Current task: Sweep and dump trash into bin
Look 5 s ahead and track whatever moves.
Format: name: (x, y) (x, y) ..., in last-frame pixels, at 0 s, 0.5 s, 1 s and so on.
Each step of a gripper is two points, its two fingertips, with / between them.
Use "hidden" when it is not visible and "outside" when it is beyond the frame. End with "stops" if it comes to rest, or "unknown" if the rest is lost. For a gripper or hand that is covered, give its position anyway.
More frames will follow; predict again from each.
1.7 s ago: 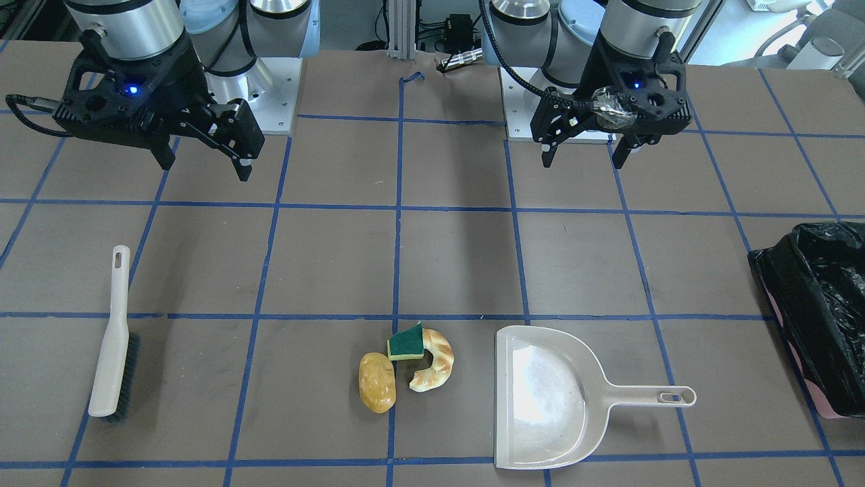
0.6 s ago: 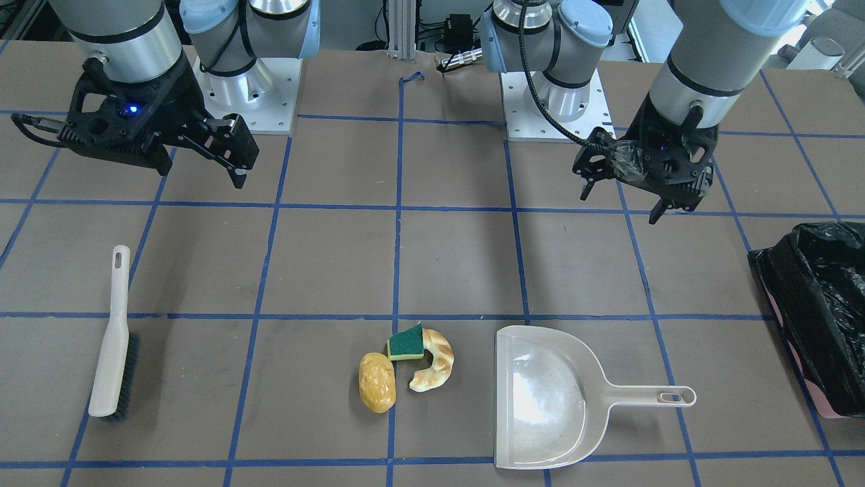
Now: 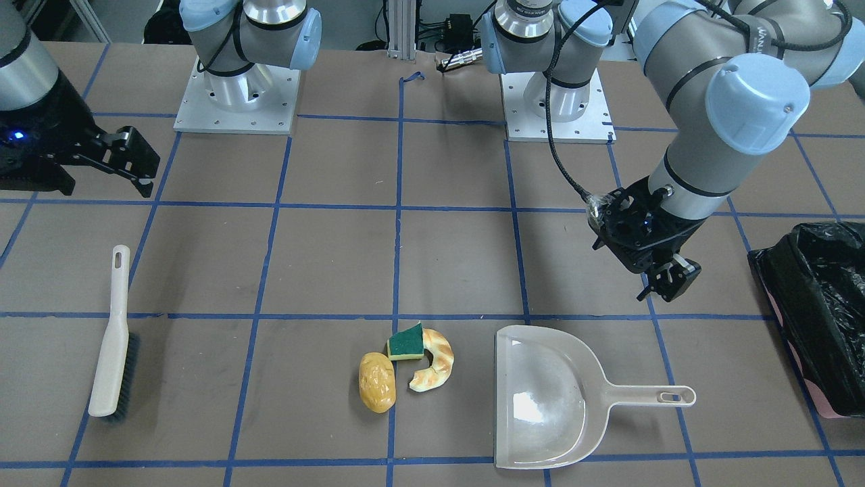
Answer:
white hand brush: (114, 338) (114, 338) (114, 338) (114, 338) (114, 338) (114, 338) (114, 339) (117, 345) (120, 350) (162, 348) (248, 336)
robot's left gripper: (638, 293)/(597, 248) (652, 323)/(622, 273) (651, 378)/(639, 326) (669, 408)/(660, 354) (680, 414)/(665, 360) (681, 427)/(663, 373) (670, 428)/(654, 374) (662, 421)/(647, 368) (656, 415)/(642, 367) (646, 405)/(639, 378) (644, 402)/(638, 382)
robot's right gripper: (152, 193)/(80, 191) (105, 219)/(33, 223) (121, 255)/(56, 263) (135, 266)/(76, 276) (145, 272)/(89, 282) (148, 274)/(99, 283) (146, 273)/(110, 279) (136, 276)/(118, 278) (132, 281)/(116, 282) (180, 283)/(164, 285) (272, 270)/(257, 271)

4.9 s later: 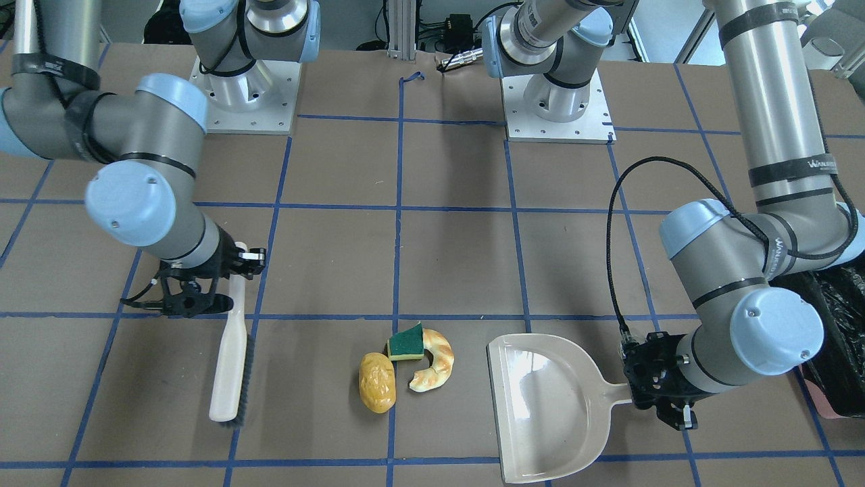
white hand brush: (232, 340) (287, 329) (341, 319) (394, 327) (447, 341) (500, 355) (503, 360) (488, 362) (474, 363) (462, 396) (452, 441)
green and yellow sponge: (406, 344) (406, 344) (406, 344) (441, 352) (485, 363) (530, 374) (545, 377) (549, 376) stops
curved croissant: (434, 361) (434, 361) (434, 361) (465, 374) (506, 390) (546, 407) (557, 413) stops
golden oval bread roll: (377, 381) (377, 381) (377, 381) (410, 401) (451, 426) (493, 451) (504, 457) stops
robot's right gripper: (246, 275)/(231, 276) (321, 258)/(307, 257) (367, 249)/(353, 248) (406, 260)/(392, 258) (462, 280)/(449, 278) (522, 286)/(508, 284) (557, 278)/(543, 277) (539, 275)/(525, 274) (496, 278)/(482, 277) (459, 309)/(444, 308) (460, 347)/(445, 346)

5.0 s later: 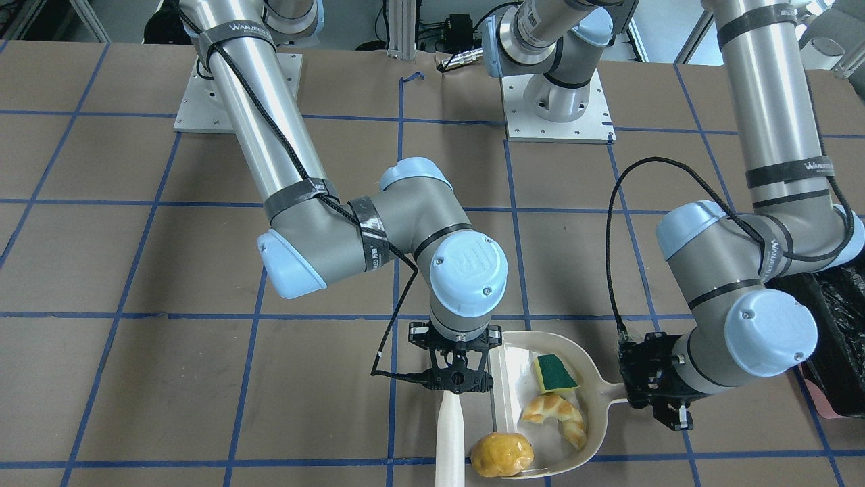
white hand brush: (451, 441) (458, 451) (466, 461) (465, 455) (458, 434) (450, 413) (398, 393) (292, 375) (186, 356) (120, 345) (114, 345)
white dustpan: (568, 403) (568, 403) (568, 403) (568, 403) (568, 403) (569, 403) (595, 391) (654, 365) (712, 339) (763, 316) (806, 297)
green and yellow sponge: (554, 373) (554, 373) (554, 373) (554, 374) (555, 374) (555, 374) (582, 364) (639, 340) (696, 316) (730, 302) hidden
curved croissant: (557, 417) (557, 417) (557, 417) (557, 417) (556, 417) (556, 417) (582, 405) (639, 381) (697, 356) (731, 341) hidden
golden oval bread roll: (501, 455) (505, 453) (508, 452) (516, 452) (528, 451) (539, 451) (573, 439) (633, 413) (693, 387) (729, 372) hidden
robot's left gripper: (641, 402)/(636, 382) (642, 402)/(637, 382) (641, 402)/(636, 382) (640, 402)/(635, 382) (640, 402)/(635, 382) (641, 402)/(636, 382) (640, 403)/(634, 383) (665, 398)/(659, 378) (763, 367)/(757, 347) outside outside
robot's right gripper: (459, 346)/(444, 345) (468, 368)/(453, 367) (472, 370)/(457, 369) (488, 359)/(474, 358) (516, 335)/(501, 334) (510, 318)/(495, 317) (416, 311)/(400, 308) (281, 281)/(264, 279) (183, 277)/(167, 276) (155, 280)/(139, 279) (143, 279)/(128, 279)

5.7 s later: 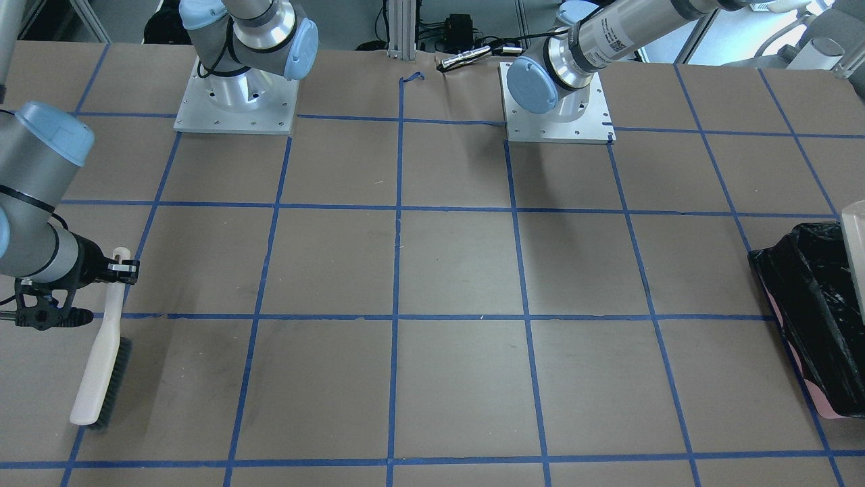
white dustpan: (864, 271) hidden hidden hidden hidden hidden hidden (831, 323) (736, 369) (648, 411) (612, 417)
robot's left gripper: outside outside outside outside outside outside outside outside (846, 386)/(837, 363) (740, 419)/(733, 396) (688, 425)/(682, 403)
robot's right gripper: (134, 279)/(119, 279) (132, 280)/(117, 279) (136, 281)/(120, 281) (144, 278)/(93, 279) (118, 231)/(56, 229) (119, 182)/(50, 177) (183, 180)/(114, 175) (229, 172)/(160, 171) (238, 165)/(169, 165) stops

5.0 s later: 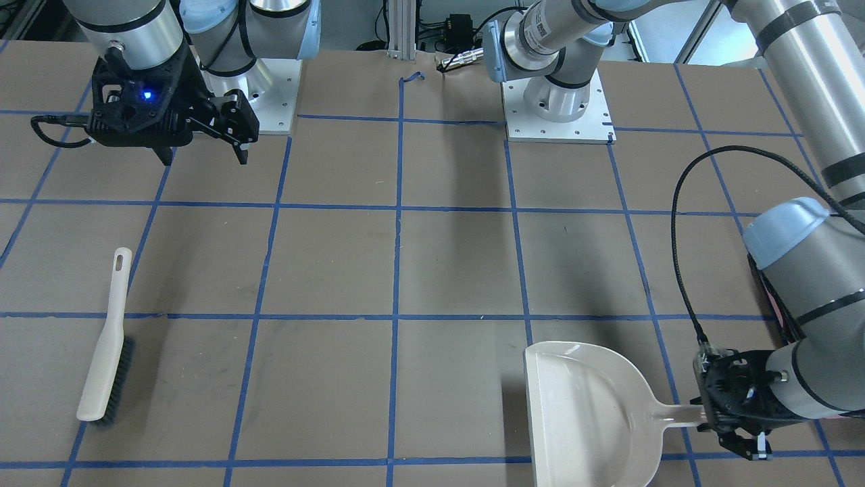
white dustpan: (612, 417) (593, 409) (574, 401) (564, 398) stops
robot's left gripper: (688, 425)/(683, 403) (671, 419)/(666, 397) (649, 412)/(645, 391) (641, 406)/(638, 386) (639, 406)/(635, 386) (642, 410)/(637, 383) (648, 385)/(639, 357) (627, 342)/(610, 313) (617, 294)/(587, 263) (628, 245)/(584, 223) (641, 212)/(585, 204)

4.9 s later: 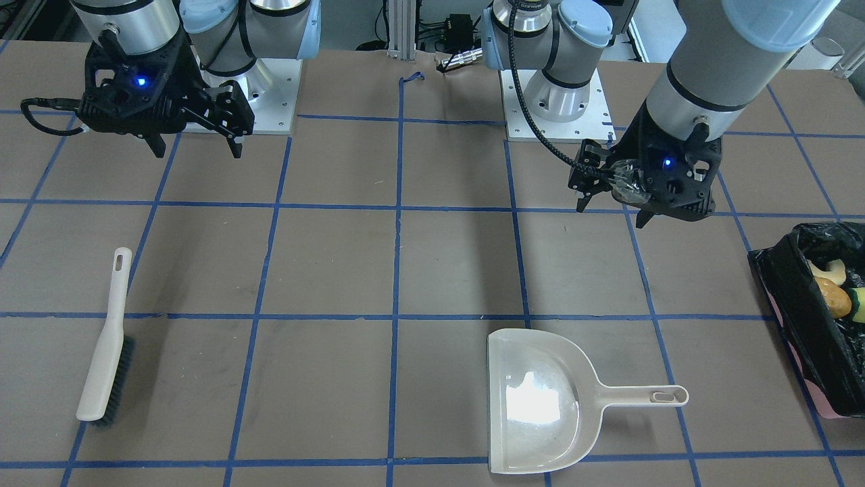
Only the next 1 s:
robot's left gripper: (635, 220)/(582, 207) (651, 196)/(592, 195) (617, 185)/(556, 184)

